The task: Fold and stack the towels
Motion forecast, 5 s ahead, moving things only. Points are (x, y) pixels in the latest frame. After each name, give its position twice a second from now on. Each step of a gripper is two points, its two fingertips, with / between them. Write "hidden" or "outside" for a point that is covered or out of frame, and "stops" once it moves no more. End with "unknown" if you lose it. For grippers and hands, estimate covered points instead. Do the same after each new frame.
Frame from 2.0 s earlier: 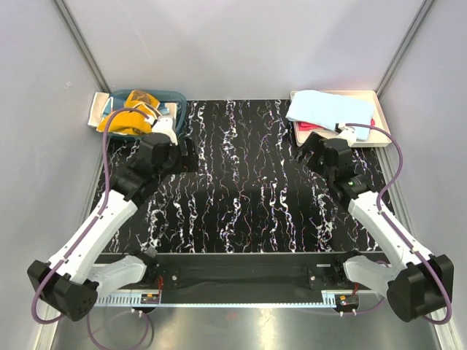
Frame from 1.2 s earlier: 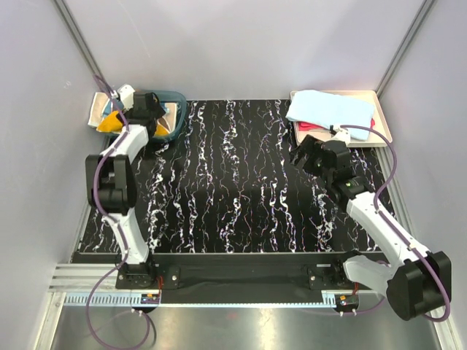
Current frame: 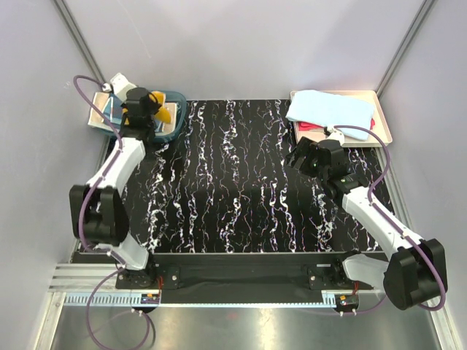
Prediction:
yellow bear towel: (147, 112) (205, 141) (216, 173) (213, 174) (212, 174) (212, 174) (212, 174) (210, 172) (201, 167) (197, 166) (196, 165)
robot's left gripper: (149, 99)/(149, 99) (198, 110)/(198, 110) (201, 155)/(220, 150) (220, 192)/(237, 191) (240, 232)/(258, 231) (242, 229)/(256, 227) (244, 219)/(247, 218) (236, 201)/(236, 201) (191, 177)/(191, 177) (174, 154)/(174, 154) (174, 149)/(174, 149)
robot's right gripper: (288, 157)/(308, 165) (290, 157)/(310, 165) (286, 160)/(305, 167) (273, 196)/(291, 200) (277, 195)/(295, 200) (278, 197)/(296, 202) (278, 198)/(296, 204) (267, 198)/(284, 204) (236, 187)/(251, 191) (211, 183)/(225, 187) (207, 187)/(208, 188)

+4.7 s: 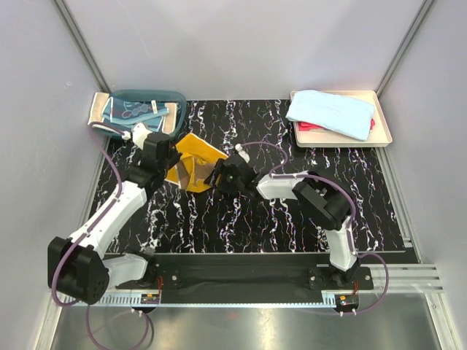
robot's left gripper: (175, 151)/(175, 151) (173, 149)/(173, 149) (176, 147)/(176, 147) (177, 140)/(177, 140) (176, 138)/(176, 138) (179, 137)/(179, 137) (181, 137)/(181, 137) (183, 139)/(183, 139) (183, 141)/(183, 141) (189, 161)/(189, 161) (193, 184)/(193, 184)
robot's right gripper: (205, 182)/(219, 188) (212, 186)/(212, 186) (214, 182)/(222, 185) (214, 181)/(218, 183) (207, 180)/(214, 182) (187, 178)/(200, 177) (188, 177)/(202, 175) (191, 170)/(199, 169) (209, 181)/(209, 181) (231, 168)/(231, 168) (227, 186)/(228, 185)

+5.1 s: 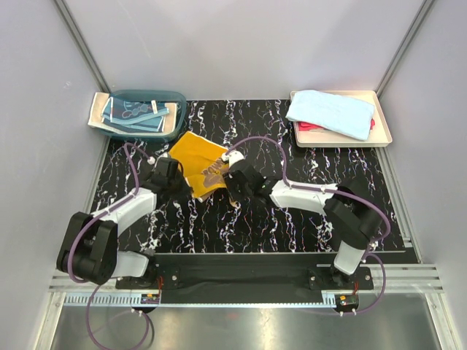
yellow bear towel: (201, 167) (204, 168) (204, 168) (204, 168) (206, 167) (232, 166) (248, 168) (233, 168) (224, 154) (225, 156) (225, 161)
robot's left gripper: (192, 190)/(192, 190) (192, 192)/(192, 192) (192, 191)/(192, 191) (191, 191)/(191, 191) (190, 186)/(190, 186) (197, 157)/(197, 157) (193, 142)/(193, 142) (193, 113)/(193, 113) (192, 102)/(192, 102) (197, 131)/(197, 131) (192, 164)/(199, 156)
robot's right gripper: (229, 193)/(234, 190) (228, 207)/(236, 204) (233, 204)/(240, 202) (234, 202)/(238, 202) (246, 191)/(246, 191) (270, 143)/(270, 143) (283, 113)/(283, 113) (263, 115)/(263, 115) (252, 99)/(252, 99) (252, 129)/(252, 129) (249, 162)/(259, 159)

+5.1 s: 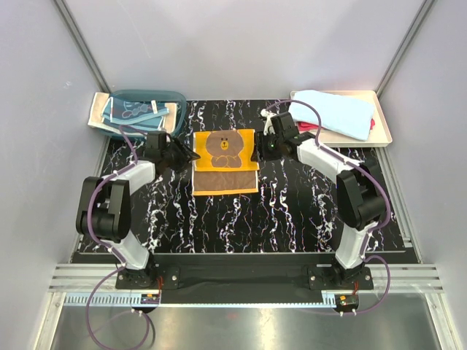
robot's left gripper: (192, 164)/(199, 156) (193, 170)/(200, 164) (192, 169)/(199, 163) (193, 169)/(199, 165) (195, 168)/(197, 166) (196, 166)/(196, 166) (197, 165)/(197, 165) (194, 161)/(194, 161) (192, 164)/(192, 164) (192, 172)/(192, 172) (191, 176)/(191, 176)
robot's right gripper: (252, 160)/(261, 159) (256, 168)/(263, 168) (256, 166)/(264, 167) (257, 167)/(263, 168) (257, 166)/(262, 167) (258, 166)/(260, 166) (259, 166)/(259, 166) (260, 159)/(260, 159) (259, 165)/(259, 165) (258, 169)/(258, 169) (258, 172)/(258, 172)

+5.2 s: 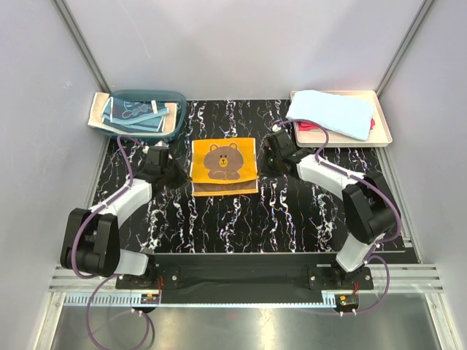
robot's left gripper: (191, 179)/(191, 179) (190, 187)/(190, 187) (190, 190)/(190, 190) (190, 187)/(190, 187) (195, 198)/(195, 198) (193, 202)/(196, 200) (185, 166)/(194, 161) (189, 159)/(196, 156) (185, 155)/(193, 152) (187, 154)/(195, 151) (189, 152)/(197, 149)
robot's right gripper: (259, 174)/(259, 174) (259, 180)/(259, 180) (260, 182)/(260, 182) (261, 181)/(261, 181) (263, 191)/(263, 191) (262, 196)/(264, 196) (262, 160)/(270, 162) (256, 148)/(263, 149) (258, 149)/(264, 150) (257, 148)/(263, 150) (256, 140)/(262, 142)

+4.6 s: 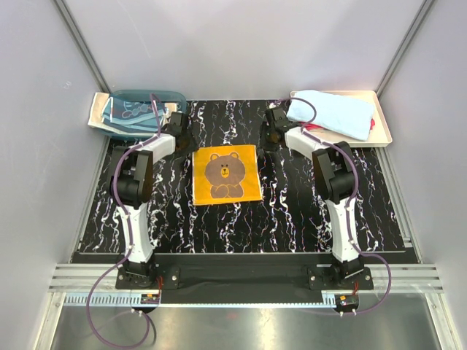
robot's left gripper: (188, 153)/(195, 150) (189, 152)/(197, 149) (190, 152)/(197, 149) (191, 151)/(197, 148) (192, 150)/(196, 149) (195, 149)/(195, 149) (194, 139)/(194, 139) (196, 159)/(196, 159) (197, 166)/(197, 166) (193, 173)/(193, 173) (193, 183)/(193, 183)
robot's right gripper: (258, 148)/(264, 149) (255, 141)/(261, 142) (253, 147)/(259, 149) (253, 147)/(258, 148) (252, 147)/(254, 147) (254, 146)/(254, 146) (258, 139)/(258, 139) (261, 155)/(261, 155) (258, 165)/(258, 165) (261, 172)/(261, 172) (261, 179)/(261, 179)

